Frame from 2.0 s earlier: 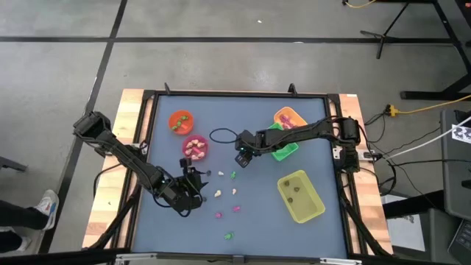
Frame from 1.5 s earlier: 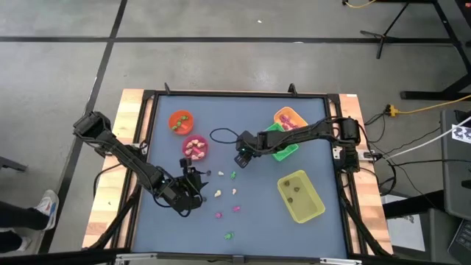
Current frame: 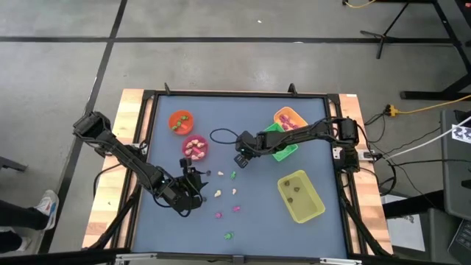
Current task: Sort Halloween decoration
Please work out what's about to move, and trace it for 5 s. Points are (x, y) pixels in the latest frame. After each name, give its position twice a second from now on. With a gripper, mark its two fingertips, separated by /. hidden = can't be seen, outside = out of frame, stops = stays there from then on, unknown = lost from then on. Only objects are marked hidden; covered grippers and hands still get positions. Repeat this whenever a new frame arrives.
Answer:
pink Halloween figurine: (219, 215) (219, 215) (219, 215) (219, 215) (219, 215) (219, 215) (219, 215) (219, 215) (219, 215) (219, 217) (222, 206)
robot's left gripper: (207, 174)/(208, 182) (207, 174)/(208, 182) (207, 175)/(208, 183) (207, 175)/(208, 183) (207, 175)/(208, 183) (214, 194)/(215, 202) (219, 208)/(219, 216) (219, 212)/(219, 220) (219, 213)/(218, 220) (218, 216)/(218, 217) (219, 214)/(219, 215)
robot's right gripper: (245, 151)/(246, 150) (244, 155)/(246, 154) (265, 149)/(266, 146) (274, 146)/(274, 143) (273, 149)/(275, 141) (272, 150)/(275, 139) (266, 150)/(270, 139) (264, 149)/(268, 138) (264, 149)/(268, 138) (259, 152)/(262, 141) (252, 158)/(254, 147)

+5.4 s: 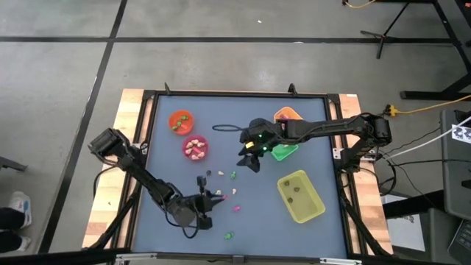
pink Halloween figurine: (224, 197) (228, 185) (232, 173) (236, 161) (236, 161) (235, 160) hidden hidden (288, 127) stops
robot's left gripper: (225, 197)/(225, 198) (233, 171)/(234, 171) (235, 163)/(235, 163) (235, 162)/(235, 163) stops
robot's right gripper: (238, 165)/(240, 155) (230, 163)/(233, 155) (231, 163)/(233, 156) (234, 163)/(235, 159) (235, 161)/(235, 160) (235, 161)/(235, 159) (258, 138)/(259, 137) (280, 121)/(281, 119) (289, 117)/(290, 116) stops

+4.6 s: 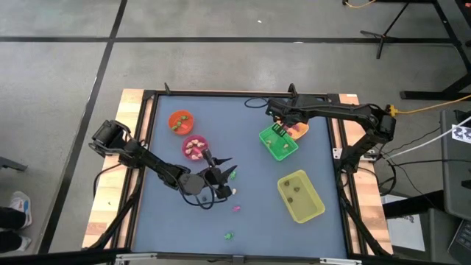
green Halloween figurine: (233, 175) (233, 175) (233, 175) (233, 175) (233, 175) hidden hidden hidden hidden (217, 184) (212, 186)
robot's left gripper: (234, 158)/(237, 165) (234, 159)/(237, 165) (233, 163)/(236, 170) (224, 181)/(226, 189) (208, 188)/(209, 196) (207, 189)/(208, 196) (207, 188)/(208, 196) (207, 188)/(208, 196) (207, 193)/(207, 201) (210, 186)/(211, 194) (213, 183)/(213, 191)
robot's right gripper: (288, 118)/(290, 116) (286, 120)/(292, 114) (270, 128)/(275, 123) (244, 142)/(246, 135) (234, 171)/(232, 162) (232, 178)/(229, 171) (234, 180)/(231, 172) (234, 178)/(232, 173) (232, 178)/(232, 176) (219, 183)/(219, 181) (213, 186)/(213, 185)

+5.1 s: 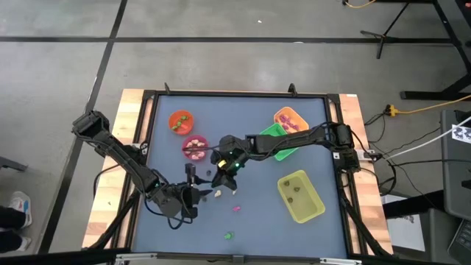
green Halloween figurine: (211, 186) (211, 186) (211, 186) (211, 186) (210, 186) (197, 165) (180, 130) (181, 123) hidden hidden hidden
robot's left gripper: (213, 183)/(213, 191) (212, 184)/(212, 189) (212, 185)/(212, 186) (212, 185)/(212, 186) (212, 185)/(212, 186) (197, 165)/(197, 166) (180, 131)/(180, 131) (177, 118)/(178, 119) (177, 115)/(177, 116) stops
robot's right gripper: (212, 186)/(212, 184) (211, 185)/(211, 184) (211, 186)/(211, 184) (211, 185)/(211, 183) (210, 186)/(210, 180) (219, 195)/(219, 190) (220, 201)/(221, 194) (223, 194)/(224, 186) (222, 190)/(223, 182) (222, 190)/(223, 182) (230, 190)/(229, 181)

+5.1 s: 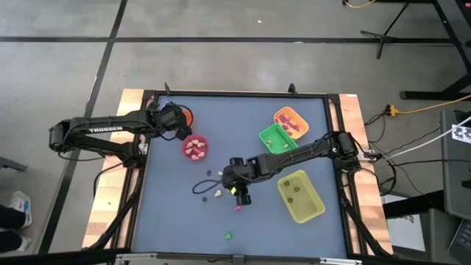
robot's left gripper: (175, 114)/(178, 117) (175, 114)/(178, 117) (175, 113)/(179, 116) (175, 113)/(179, 116) (175, 113)/(179, 116) (175, 113)/(179, 116) (175, 114)/(179, 117) (175, 114)/(179, 117) (176, 115)/(179, 118) (183, 122)/(187, 125) (206, 144)/(207, 148)
robot's right gripper: (231, 190)/(230, 181) (232, 195)/(229, 187) (234, 194)/(231, 186) (235, 194)/(233, 186) (235, 193)/(233, 188) (235, 192)/(234, 189) (248, 180)/(247, 177) (271, 145)/(271, 141) (281, 139)/(282, 136) (281, 145)/(281, 139) (278, 147)/(278, 138)

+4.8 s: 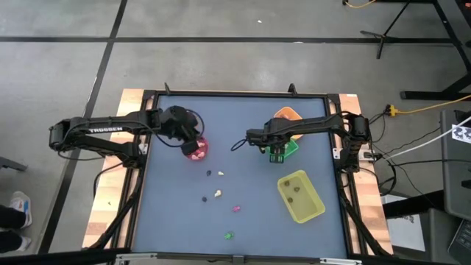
robot's left gripper: (201, 135)/(203, 139) (205, 159)/(205, 164) (207, 174)/(206, 179) (212, 171)/(212, 176) (210, 170)/(212, 174) (210, 170)/(212, 174) (211, 168)/(212, 173) (210, 168)/(212, 173) (209, 170)/(211, 174) (211, 170)/(211, 175) (210, 165)/(209, 173)

